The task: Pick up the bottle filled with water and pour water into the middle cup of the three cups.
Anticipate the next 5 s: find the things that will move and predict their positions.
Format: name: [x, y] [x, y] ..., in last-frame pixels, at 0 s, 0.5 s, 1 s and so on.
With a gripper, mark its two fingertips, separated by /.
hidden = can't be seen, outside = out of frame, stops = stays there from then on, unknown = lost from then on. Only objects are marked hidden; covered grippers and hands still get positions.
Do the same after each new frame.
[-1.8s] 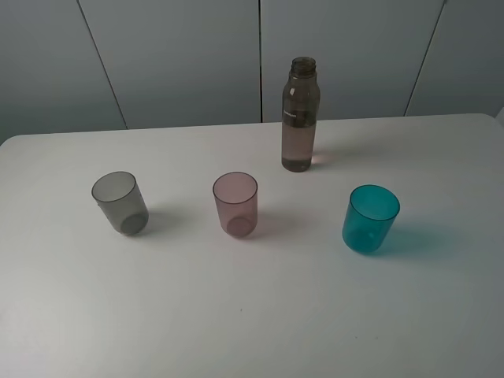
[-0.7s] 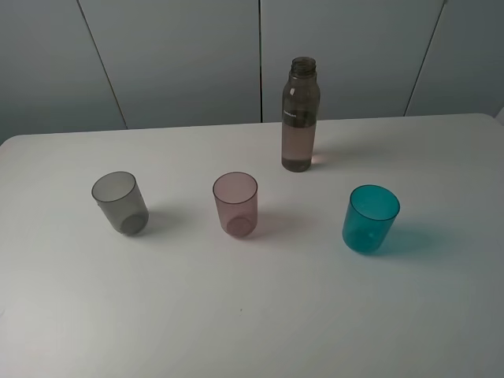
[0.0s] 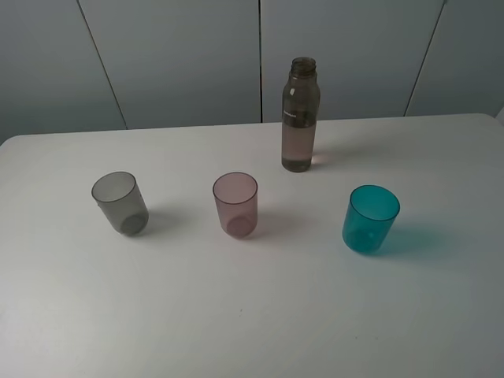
black robot gripper: outside outside [470, 82]/[468, 71] [470, 81]/[469, 69] [459, 83]/[459, 71] [442, 86]/[443, 75] [425, 90]/[426, 79] [403, 98]/[407, 84] [380, 108]/[388, 89] [357, 117]/[368, 94] [344, 128]/[356, 102]

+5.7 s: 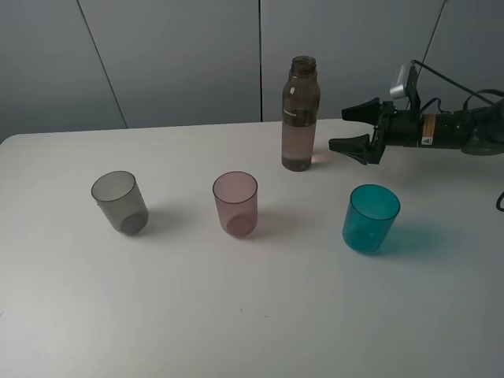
smoky translucent bottle: [300, 115] [300, 115] [300, 115] [299, 114] [298, 113] [298, 113] [298, 113] [297, 114] [295, 114] [294, 115] [294, 106]
black robot gripper: [328, 144]/[342, 114] [318, 145]/[332, 115] [308, 145]/[323, 116] [297, 150]/[311, 123] [288, 150]/[303, 123] [280, 150]/[296, 122] [275, 151]/[291, 123] [272, 149]/[288, 122] [270, 147]/[285, 121] [269, 144]/[283, 121] [269, 136]/[282, 112]

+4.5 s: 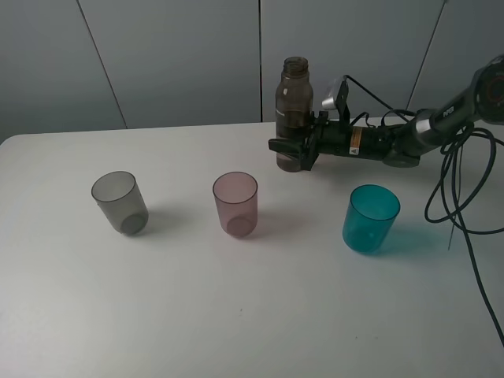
smoky translucent bottle: [294, 115] [294, 105] [294, 96] [286, 89] [276, 83] [263, 93] [253, 102] [248, 112] [246, 121] [245, 125] [246, 126]
black robot gripper: [269, 144]/[283, 120] [269, 136]/[282, 112] [269, 128]/[282, 103] [263, 123]/[276, 95] [254, 118]/[267, 87] [244, 125]/[254, 87] [235, 130]/[244, 88] [232, 134]/[236, 91] [230, 137]/[228, 94] stops

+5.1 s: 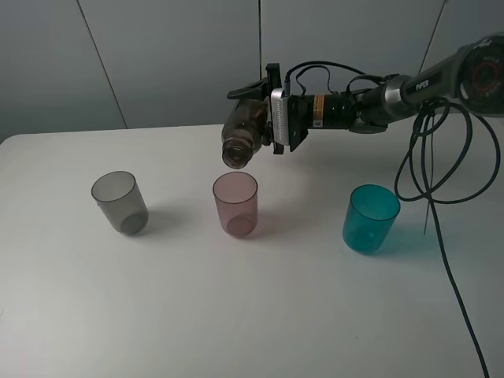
smoky translucent bottle: [246, 127] [246, 128] [247, 128] [247, 127] [246, 124] [246, 122] [246, 121] [246, 119] [246, 118] [245, 116] [243, 114]
black robot gripper: [232, 133]/[227, 96] [232, 133]/[227, 98] [232, 133]/[227, 98] [232, 131]/[226, 96] [232, 127]/[226, 93] [232, 124]/[225, 91] [232, 122]/[225, 90] [232, 119]/[224, 87] [232, 118]/[224, 86] [230, 120]/[226, 85] [227, 126]/[228, 84]

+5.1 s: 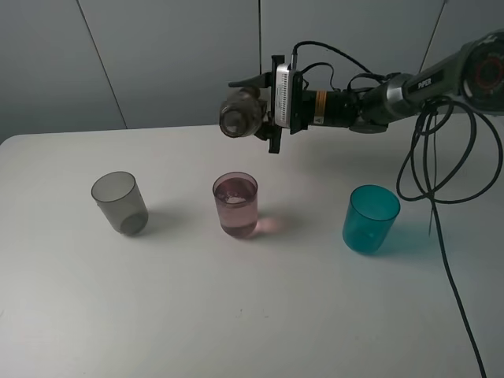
smoky translucent bottle: [243, 113] [252, 58] [293, 39] [340, 50] [364, 72] [372, 96] [374, 110] [376, 110] [377, 111] stops
black robot gripper: [226, 128]/[228, 84] [233, 90]/[248, 54] [264, 68]/[289, 49] [306, 74]/[336, 62] [329, 94]/[359, 84] [339, 118]/[368, 109] [342, 131]/[371, 121] [343, 130]/[372, 122] [344, 130]/[373, 122] [343, 127]/[376, 118] [343, 124]/[378, 113]

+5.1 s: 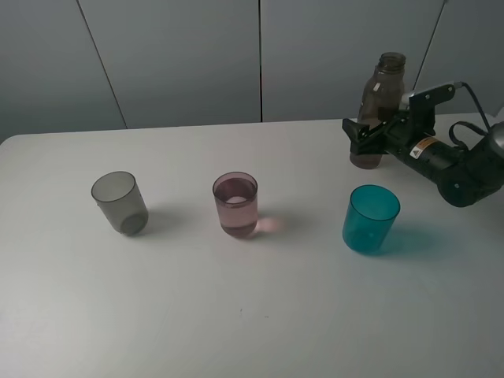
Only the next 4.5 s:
black robot gripper: [343, 124]/[379, 113] [346, 138]/[382, 126] [363, 151]/[391, 139] [391, 143]/[413, 126] [418, 135]/[434, 112] [446, 126]/[456, 99] outside outside outside outside

